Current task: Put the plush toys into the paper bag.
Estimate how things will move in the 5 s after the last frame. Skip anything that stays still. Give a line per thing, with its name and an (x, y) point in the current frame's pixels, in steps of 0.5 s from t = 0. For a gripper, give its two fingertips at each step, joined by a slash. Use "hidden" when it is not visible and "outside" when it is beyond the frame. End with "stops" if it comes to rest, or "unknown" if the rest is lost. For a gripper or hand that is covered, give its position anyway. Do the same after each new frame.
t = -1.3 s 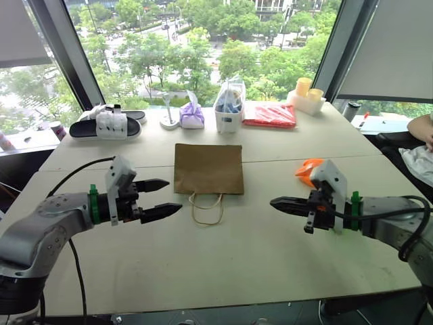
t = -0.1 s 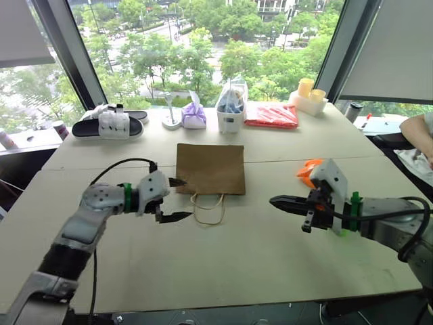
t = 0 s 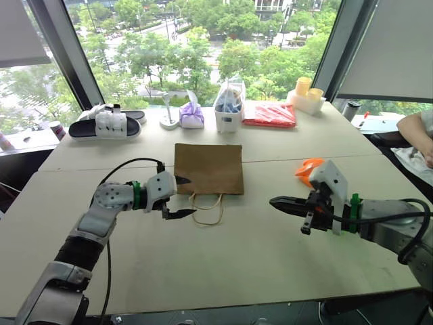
brown paper bag: (209, 170) (212, 178) (215, 187) (218, 191) (218, 189) (219, 192) (221, 192) (222, 192) (222, 191) (222, 191) (217, 188)
green plush toy: (336, 213) (334, 212) (331, 211) (329, 210) (329, 210) (329, 210) (326, 209) (320, 207) (301, 197) (279, 185) (245, 186)
left gripper: (191, 181)/(198, 211) (207, 168)/(211, 188) (222, 156)/(225, 166) (230, 134)/(230, 136) (228, 135)/(228, 137) (235, 149)/(235, 151) (237, 149)/(238, 151) (239, 149)/(239, 151) (237, 150)/(238, 152) (236, 153)/(237, 155) (235, 147)/(235, 149)
right gripper: (269, 202)/(270, 200) (252, 205)/(253, 203) (234, 208)/(236, 205) (221, 211)/(223, 208) (230, 199)/(232, 196) (280, 193)/(283, 191) (308, 201)/(316, 195) (306, 212)/(321, 196) (291, 202)/(301, 189) (271, 190)/(279, 180) (238, 189)/(246, 180)

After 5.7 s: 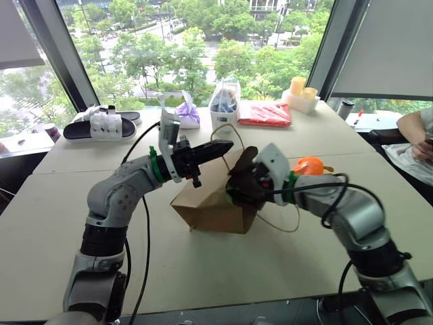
brown paper bag: (218, 194) (220, 194) (221, 194) (221, 194) (221, 194) (216, 191) (214, 189) (217, 190) (216, 188) (224, 179) (234, 170)
orange plush toy: (309, 170) (309, 170) (309, 170) (293, 175) (267, 182) (236, 187) (228, 188) (231, 192) (229, 189) (229, 179) (232, 170)
left gripper: (233, 142)/(234, 144) (231, 148)/(231, 150) (230, 151)/(231, 153) (230, 150)/(231, 152) (229, 148)/(230, 150) (229, 144)/(230, 146) (225, 143)/(226, 145) (219, 142)/(219, 144) (216, 140)/(217, 142) (220, 127)/(220, 129) (219, 131)/(220, 133)
right gripper: (226, 190)/(234, 176) (280, 168)/(296, 159) (294, 170)/(309, 160) (283, 180)/(294, 169) (260, 188)/(270, 179) (231, 191)/(238, 181) (241, 193)/(254, 183) (273, 202)/(296, 190) (275, 208)/(282, 202) (280, 161)/(281, 158) (271, 128)/(272, 126)

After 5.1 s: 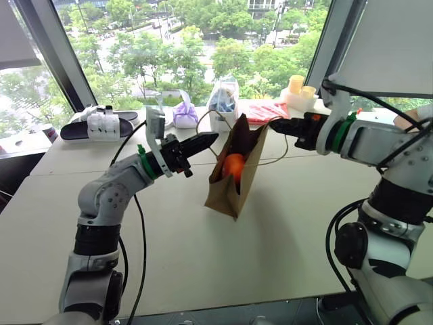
brown paper bag: (235, 168) (225, 171) (223, 172) (223, 172) (224, 172) (225, 171) (225, 170) (228, 170) (225, 176) (220, 183) (217, 186)
orange plush toy: (233, 169) (223, 168) (221, 168) (221, 168) (222, 168) (222, 167) (222, 166) hidden hidden (232, 169) hidden
left gripper: (219, 133)/(219, 135) (204, 155)/(208, 158) (189, 147)/(204, 156) (178, 165)/(191, 177) (199, 176)/(213, 194) (207, 178)/(218, 194) (209, 179)/(214, 187) (211, 178)/(212, 180) (203, 172)/(204, 174) (193, 174)/(193, 176) (175, 182)/(176, 193)
right gripper: (269, 125)/(270, 123) (252, 143)/(254, 141) (256, 130)/(265, 127) (283, 149)/(302, 145) (252, 173)/(261, 168) (233, 176)/(235, 174) (225, 179)/(227, 177) (238, 176)/(240, 174) (286, 176)/(288, 174) (305, 178)/(307, 176) (288, 179)/(289, 177)

